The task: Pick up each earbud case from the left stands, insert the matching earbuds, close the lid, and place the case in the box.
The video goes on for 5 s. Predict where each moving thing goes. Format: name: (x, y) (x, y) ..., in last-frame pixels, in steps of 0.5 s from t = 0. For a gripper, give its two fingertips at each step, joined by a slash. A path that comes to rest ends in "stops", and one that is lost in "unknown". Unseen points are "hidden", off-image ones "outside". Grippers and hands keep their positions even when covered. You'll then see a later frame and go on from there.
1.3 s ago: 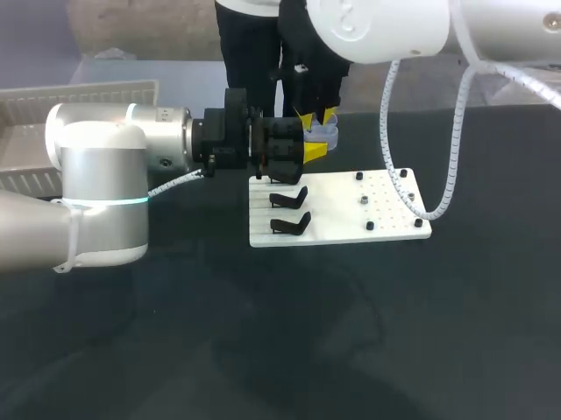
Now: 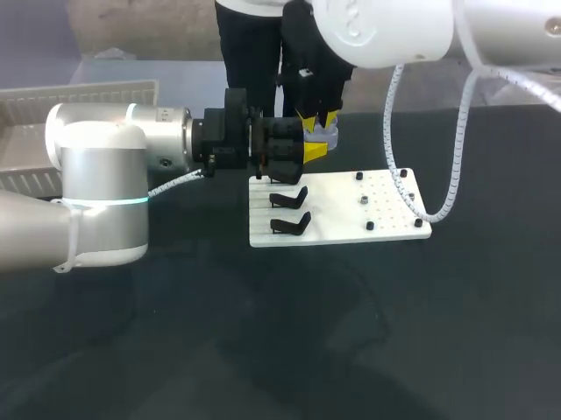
lavender earbud case: (321, 135) (321, 135) (321, 135) (321, 135) (321, 135) (321, 134) (321, 134) (321, 134) (321, 136) (317, 130) (251, 96)
robot's left gripper: (325, 136)/(326, 146) (325, 136)/(326, 146) (325, 136)/(326, 146) (325, 136)/(326, 147) (325, 136)/(326, 146) (325, 136)/(326, 146) (325, 136)/(326, 146) (325, 136)/(326, 146) (325, 136)/(326, 146) (325, 135)/(325, 145) (264, 85)/(266, 97)
robot's right gripper: (313, 128)/(322, 125) (312, 130)/(322, 127) (312, 131)/(322, 128) (313, 133)/(322, 130) (307, 133)/(324, 127) (303, 99)/(324, 93) (319, 102)/(338, 99) (320, 111)/(341, 108) (321, 118)/(345, 115) (326, 103)/(364, 105) (353, 109)/(409, 121)

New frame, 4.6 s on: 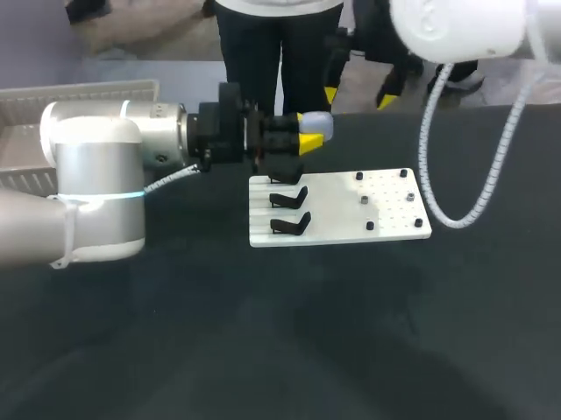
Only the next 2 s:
lavender earbud case: (316, 128) (234, 88) (147, 87) (115, 109) (103, 121)
robot's left gripper: (320, 126)/(322, 137) (244, 77)/(247, 89) (145, 84)/(150, 95) (109, 115)/(116, 124) (99, 121)/(106, 129)
robot's right gripper: (334, 100)/(378, 105) (355, 114)/(410, 126) (347, 133)/(403, 147) (338, 138)/(395, 153) (333, 141)/(391, 155)

